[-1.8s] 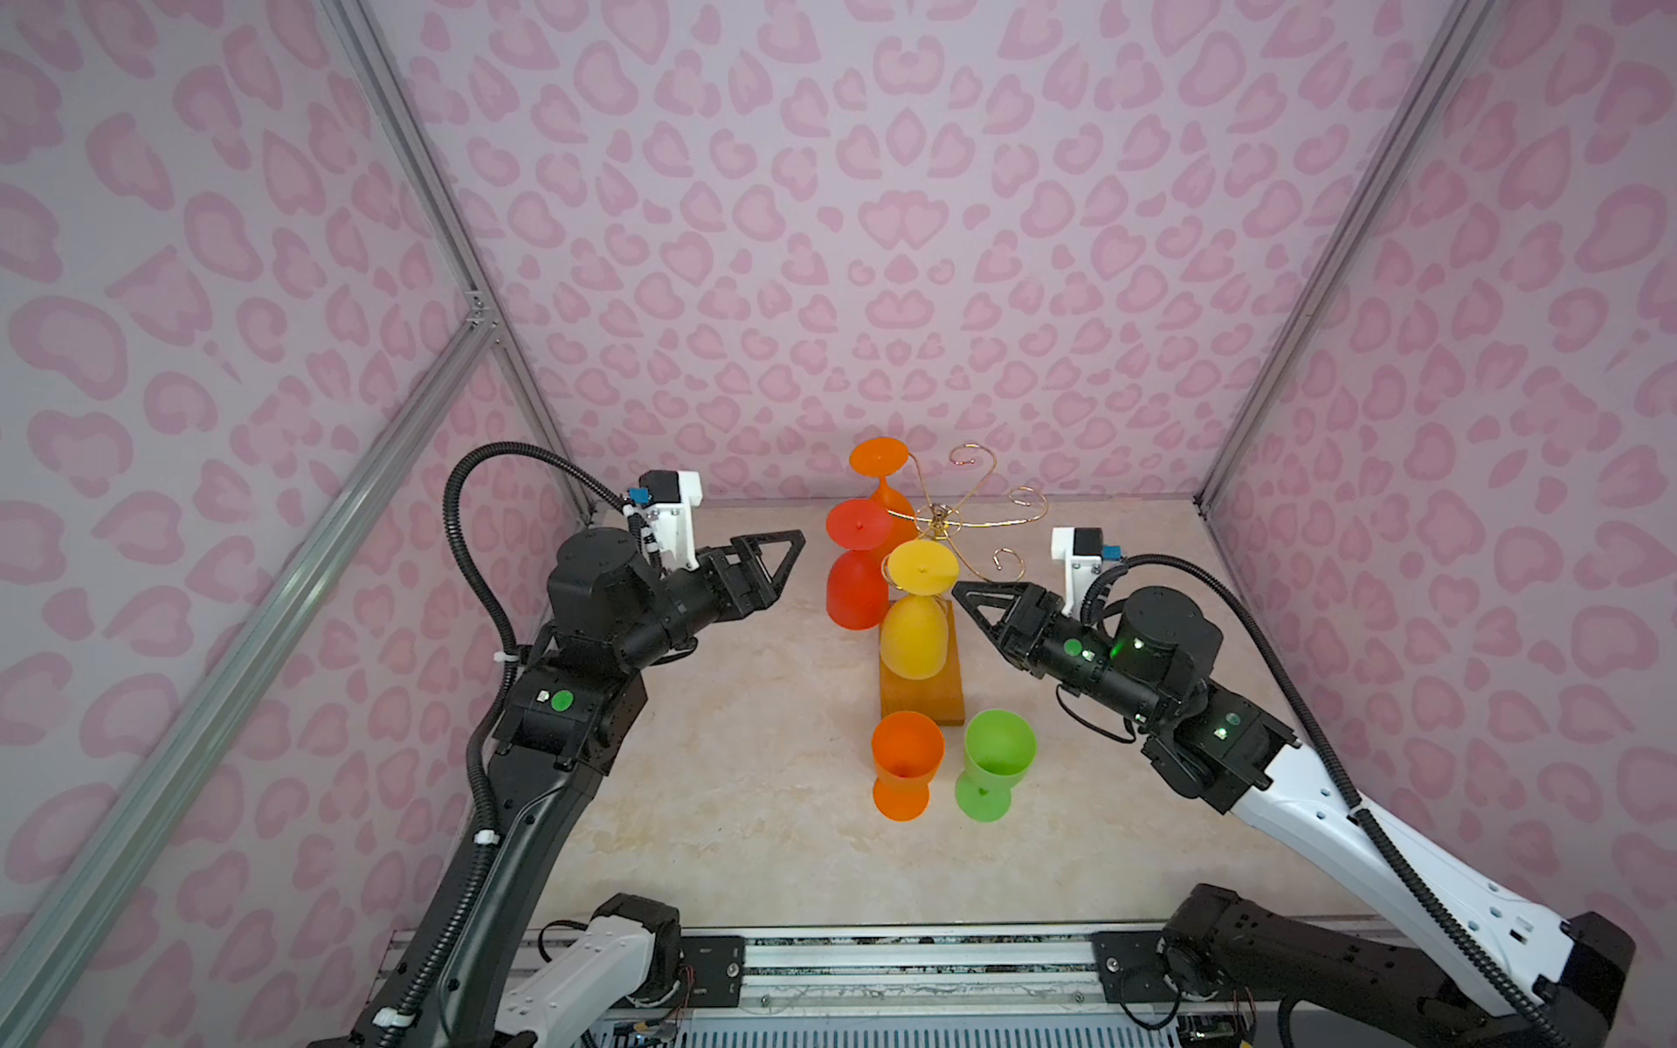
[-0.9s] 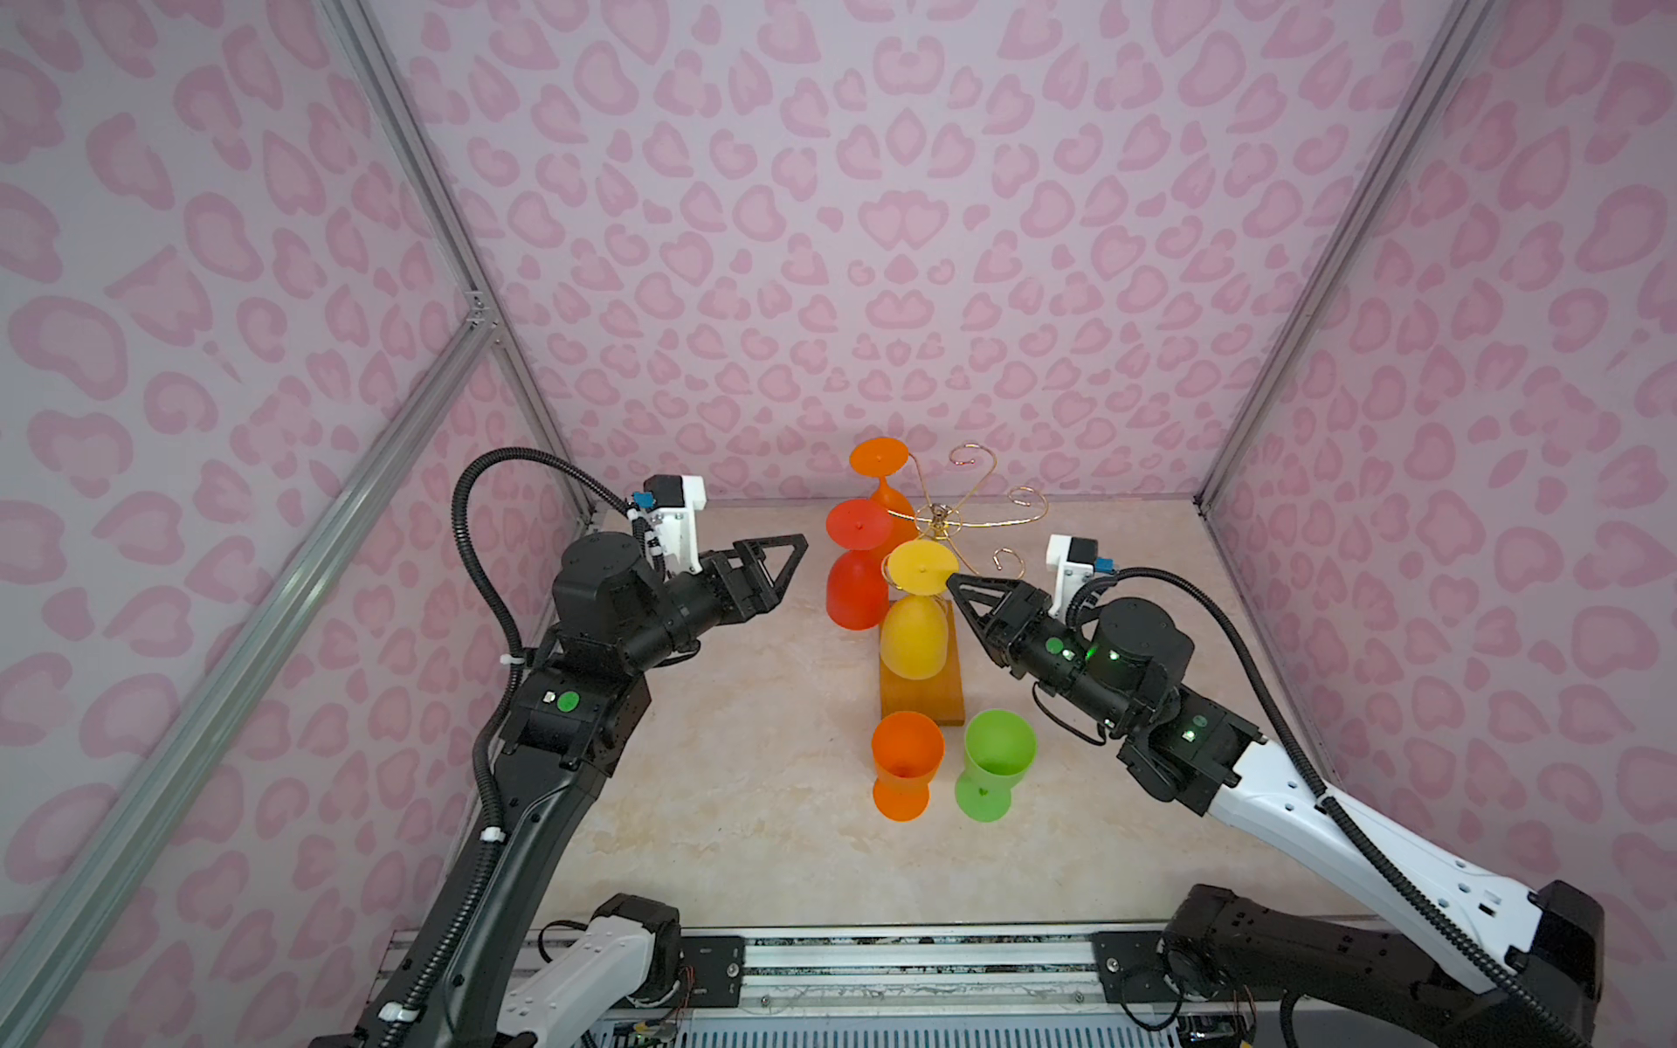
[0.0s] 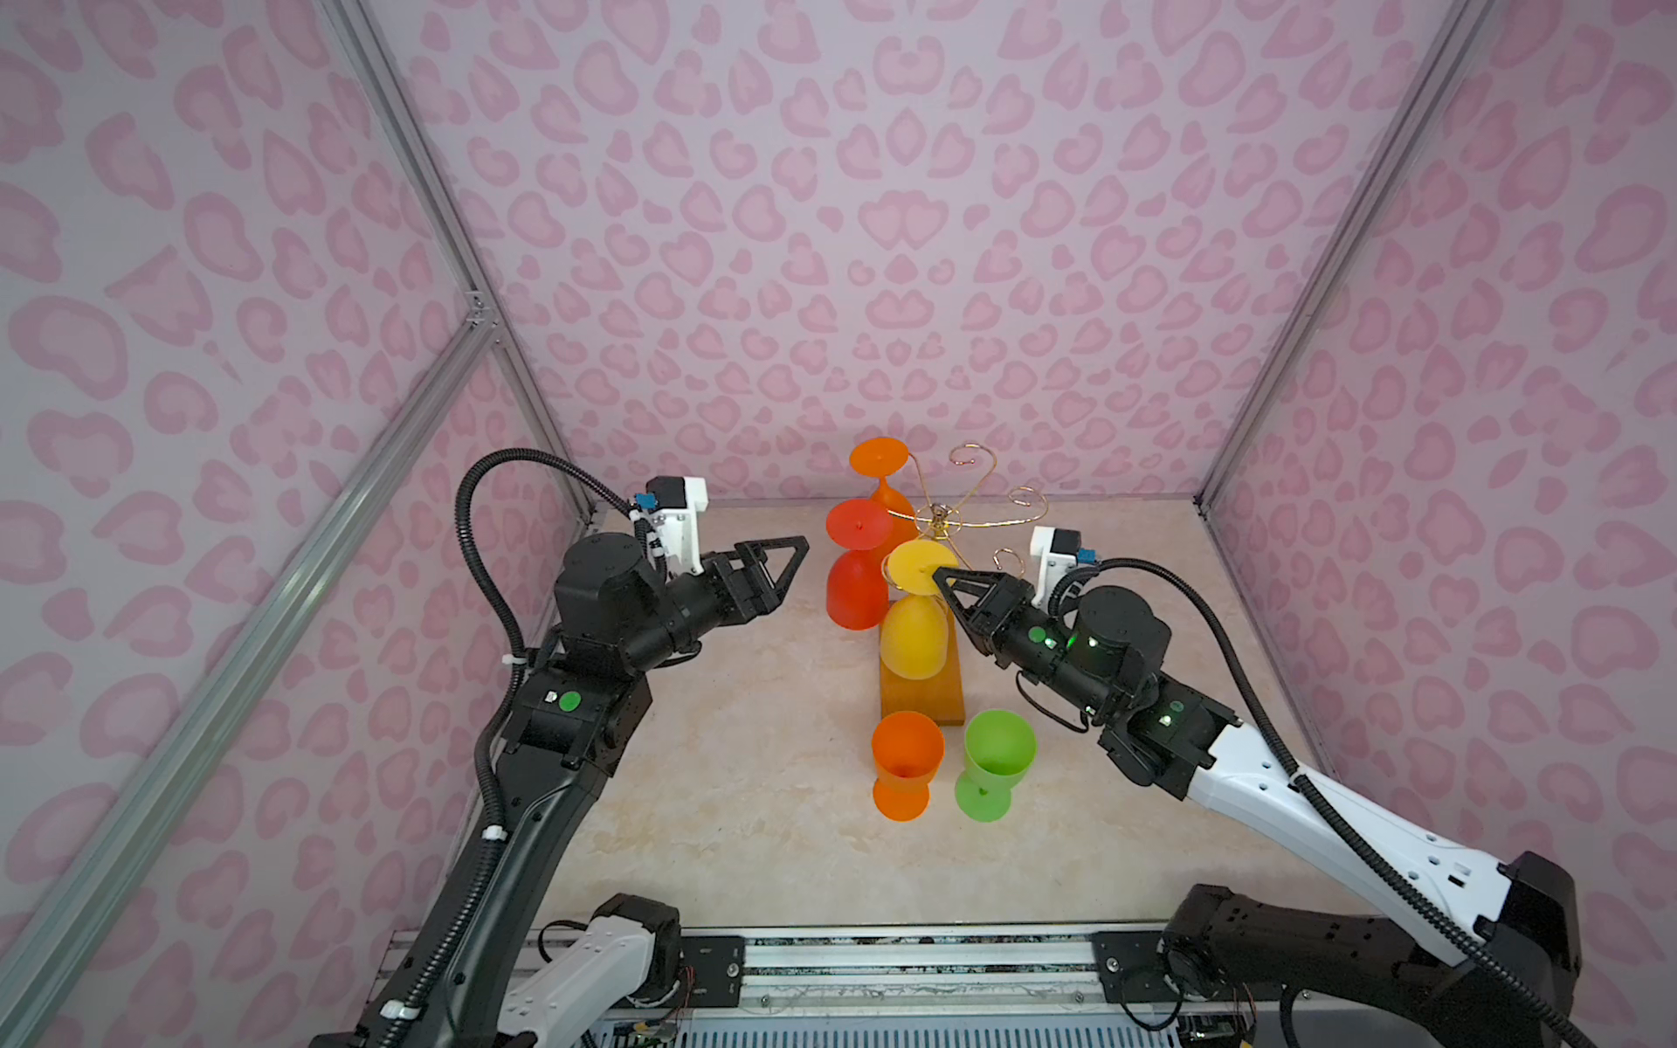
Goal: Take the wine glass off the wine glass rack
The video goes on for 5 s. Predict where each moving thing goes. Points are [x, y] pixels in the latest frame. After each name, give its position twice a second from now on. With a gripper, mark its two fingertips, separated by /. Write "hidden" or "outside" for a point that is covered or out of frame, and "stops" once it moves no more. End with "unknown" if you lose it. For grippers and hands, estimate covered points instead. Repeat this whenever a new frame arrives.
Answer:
yellow wine glass: [914, 621] [914, 621] [920, 608] [920, 605] [920, 603] [909, 601] [900, 602] [902, 597] [911, 587] [925, 589] [962, 606]
robot's right gripper: [937, 573]/[942, 583] [936, 571]/[939, 578] [935, 573]/[936, 575] [939, 573]/[940, 574] [942, 575]/[942, 576] [926, 572]/[927, 573] [920, 571]/[920, 572] [907, 563]/[907, 564] [930, 553]/[930, 554] [944, 555]/[945, 556] [984, 577]/[984, 578]

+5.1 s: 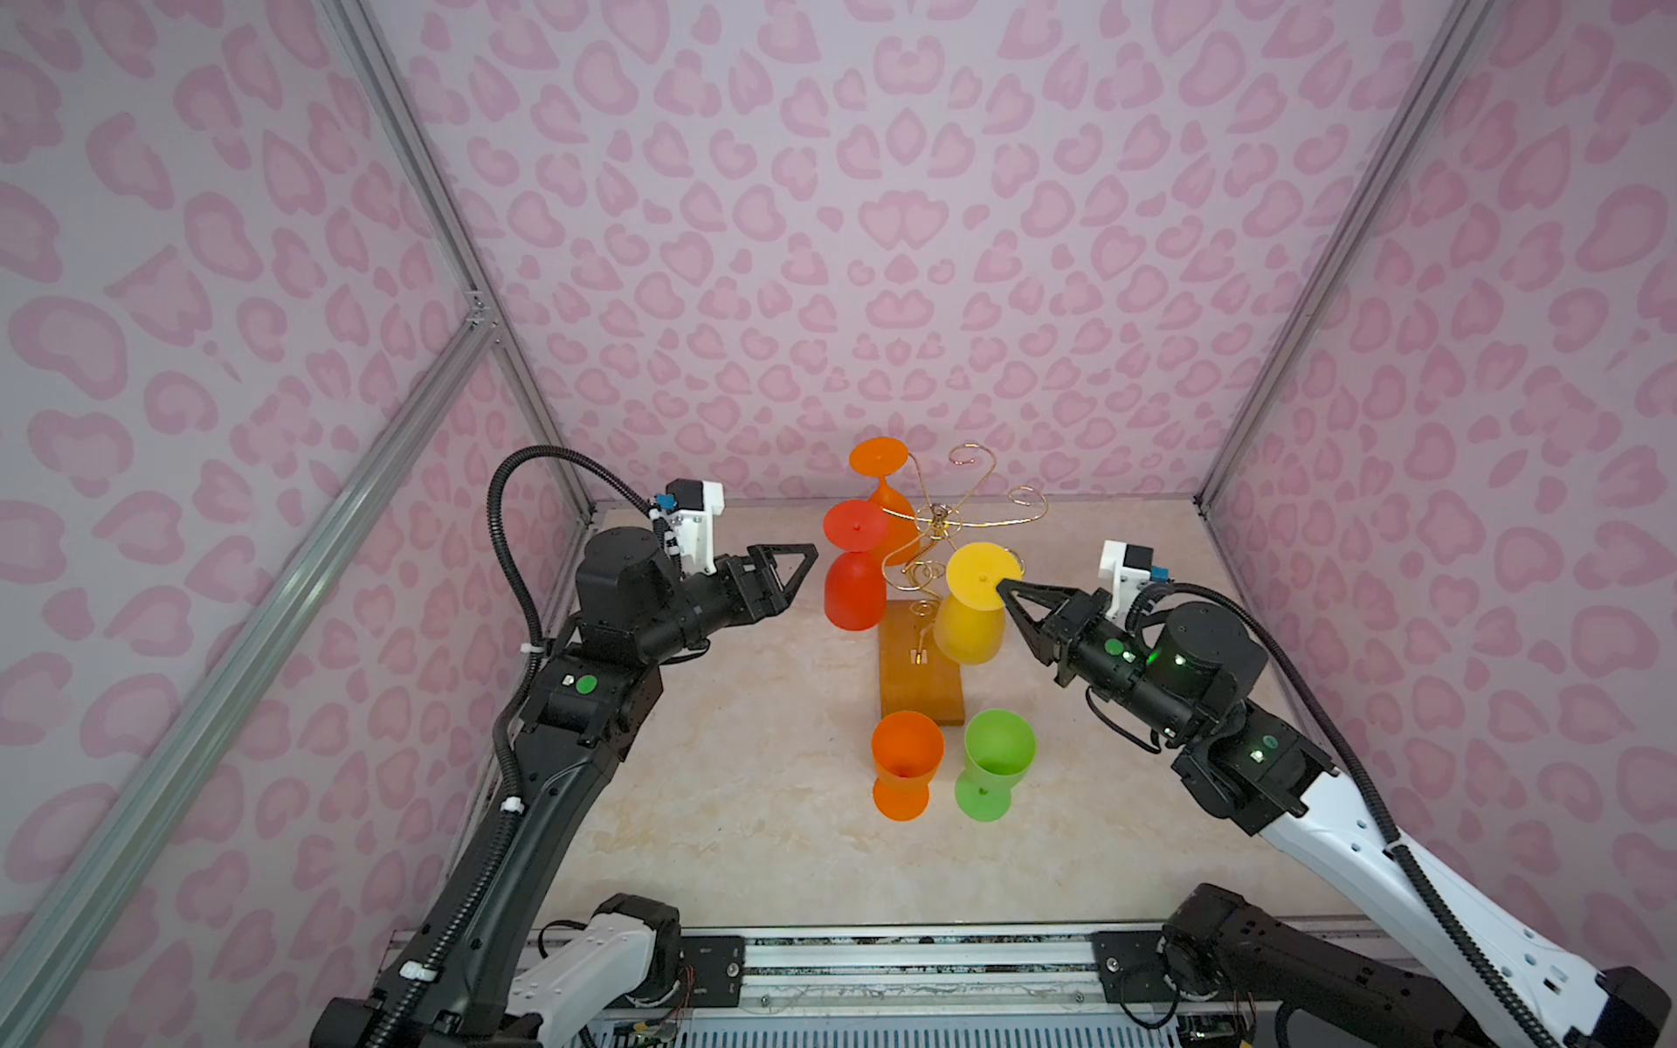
yellow wine glass: [972, 610] [1145, 603] [1121, 516] [986, 463] [937, 449] [933, 453] [938, 456] [943, 456] [927, 474] [911, 490] [901, 512]
robot's left gripper: [774, 559]/[813, 550] [774, 555]/[813, 547] [790, 526]/[823, 527] [839, 491]/[858, 504] [872, 478]/[885, 491] [872, 481]/[875, 486] [870, 478]/[871, 483] [870, 480]/[870, 481] [875, 486]/[875, 493] [881, 511]/[880, 512] [879, 520]/[878, 523]
robot's right gripper: [1002, 585]/[1002, 586] [1175, 592]/[1175, 592] [1155, 523]/[1155, 524] [1055, 462]/[1053, 462] [1009, 468]/[1007, 468] [1037, 465]/[1035, 465] [1049, 470]/[1047, 470] [1061, 466]/[1059, 466] [1050, 468]/[1048, 468] [1031, 467]/[1030, 468] [1095, 454]/[1071, 465]

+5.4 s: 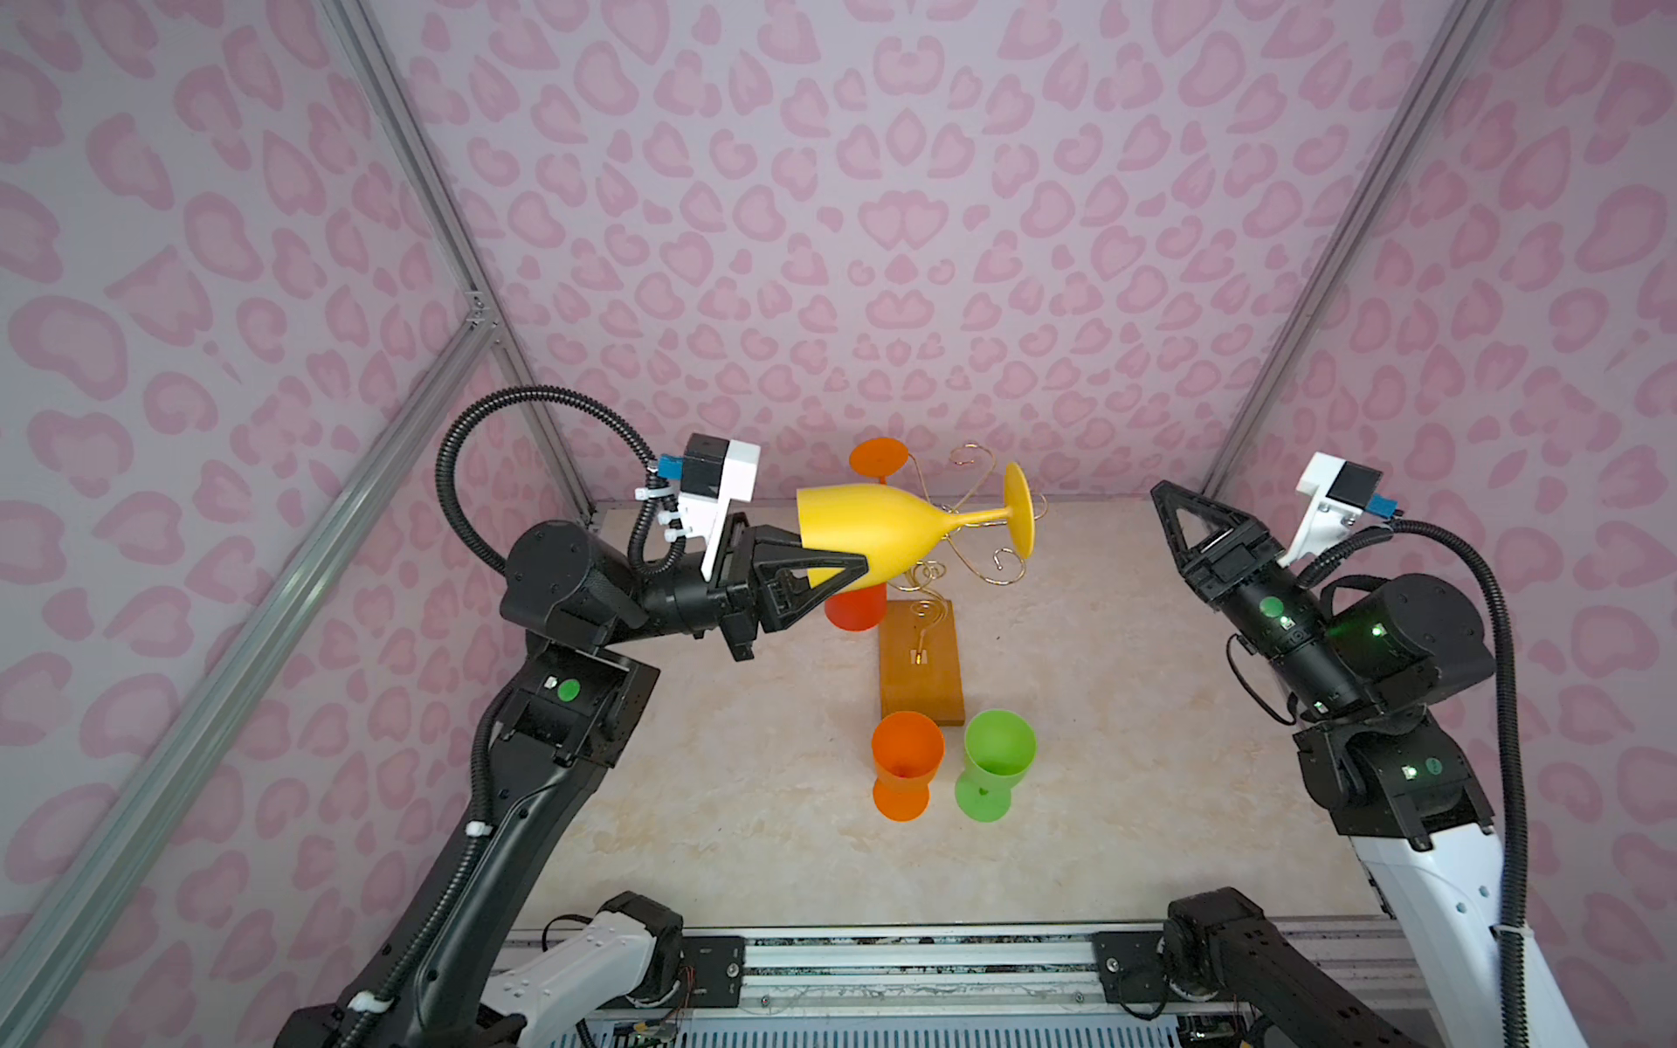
yellow wine glass: [894, 529] [817, 602] [773, 662] [749, 697] [757, 729] [774, 740] [793, 740] [801, 741] stops
robot's left gripper: [864, 559]/[864, 562] [801, 638]/[802, 641] [769, 694]/[771, 697] [758, 714]/[760, 716] [778, 750]/[780, 751] [797, 742]/[800, 743] [812, 742]/[815, 742] [818, 743]/[821, 744] [814, 736]/[838, 742] [802, 689]/[846, 698] [792, 597]/[819, 583]
robot's right gripper: [1156, 485]/[1163, 497] [1165, 523]/[1177, 539] [1153, 532]/[1163, 547] [1146, 533]/[1154, 547] [1139, 539]/[1147, 554] [1137, 548]/[1145, 562] [1139, 552]/[1147, 566] stops

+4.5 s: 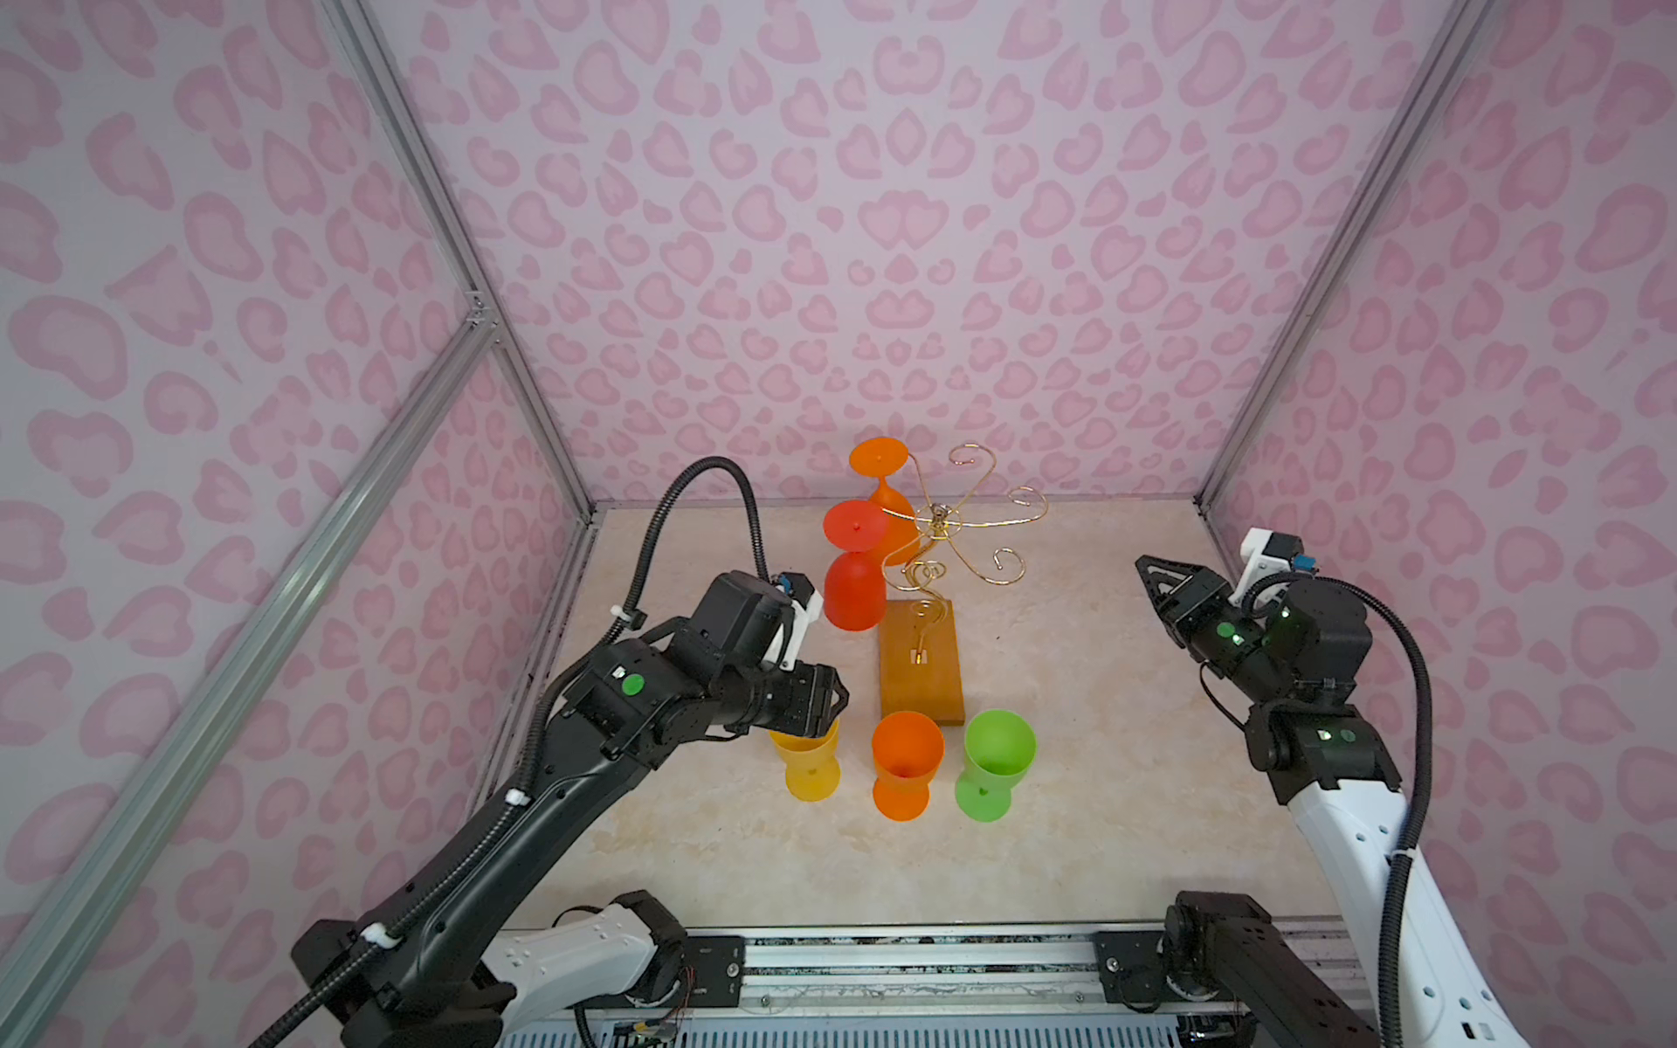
red wine glass: [854, 574] [854, 574] [854, 574] [854, 574] [854, 574] [854, 574] [850, 561] [845, 560] [839, 553] [841, 544] [848, 536]
robot's left gripper: [802, 689]/[846, 698] [792, 598]/[819, 584] [841, 558]/[851, 535] [843, 559]/[852, 535] [850, 547]/[857, 531] [854, 545]/[858, 533] [852, 542]/[854, 537] [849, 542]/[850, 539] [836, 533]/[837, 531] [838, 517]/[838, 515] [847, 510]/[848, 507]

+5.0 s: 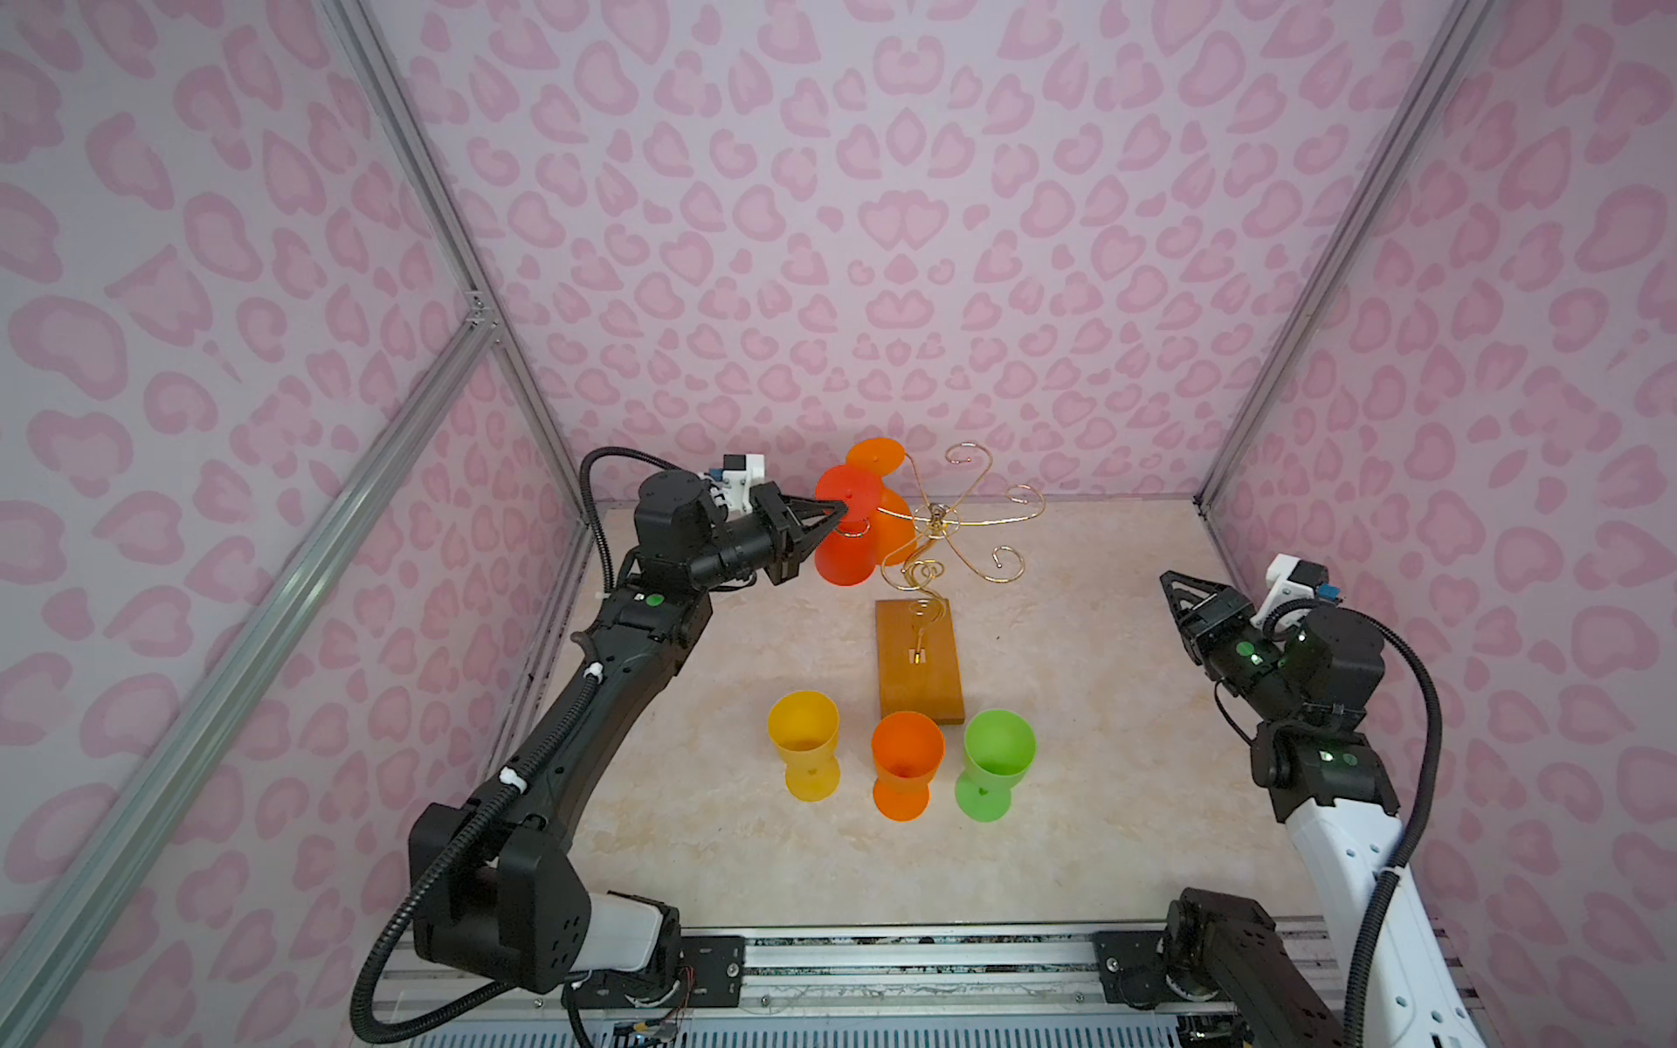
red wine glass: [846, 534] [865, 551] [860, 571] [815, 544] [886, 473] [990, 429] [1012, 450] [1022, 461] [1033, 473] [1050, 475] [1137, 456]
robot's left gripper: [845, 510]/[846, 507] [868, 527]/[869, 525] [857, 551]/[857, 549] [784, 548]/[784, 546] [822, 461]/[820, 461] [924, 444]/[921, 442] [942, 463]/[939, 462] [941, 463]/[938, 461] [937, 461]/[934, 460] [945, 455]/[923, 445] [963, 472]/[920, 451]
robot's right gripper: [1166, 574]/[1172, 590] [1168, 572]/[1174, 588] [1168, 572]/[1174, 588] [1170, 568]/[1176, 584] [1193, 510]/[1197, 519] [1092, 487]/[1091, 484] [1077, 480]/[1074, 474] [1073, 484]/[1066, 477] [1073, 503]/[1068, 495] [1088, 514]/[1088, 513] [1147, 460]/[1147, 459]

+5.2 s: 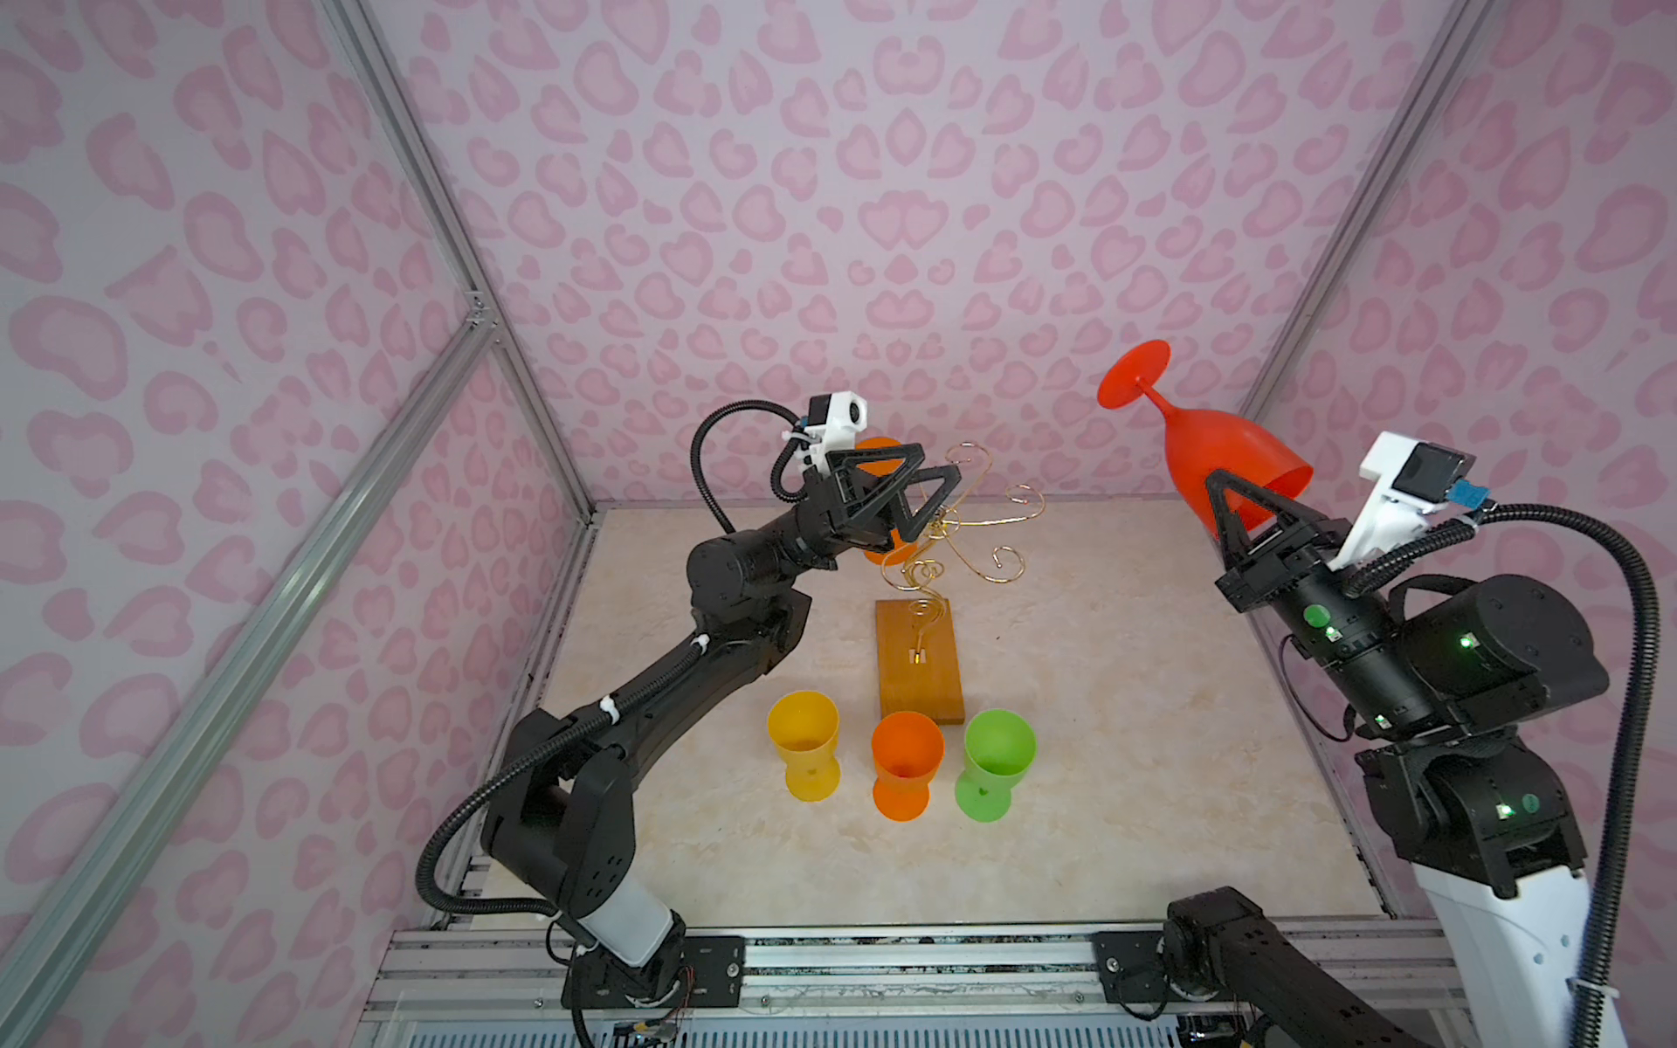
red wine glass: [1216, 451] [1170, 586] [1082, 689] [1068, 689] [1054, 689] [1036, 677] stops
robot's left gripper: [957, 473]/[922, 455] [874, 458]/[882, 460] [823, 486]/[846, 485] [816, 489]/[841, 488] [815, 490]/[839, 491] [809, 496]/[834, 496] [775, 498]/[796, 478] [797, 466]/[813, 439] [835, 466]/[847, 441] [849, 469]/[860, 446] [856, 466]/[863, 450]
robot's right gripper: [1210, 473]/[1211, 473] [1138, 616]/[1139, 617] [1060, 680]/[1061, 680] [1040, 683]/[1042, 683] [1032, 683]/[1034, 683] [1019, 670]/[1044, 667] [1088, 626]/[1114, 629] [1136, 628]/[1167, 637] stops

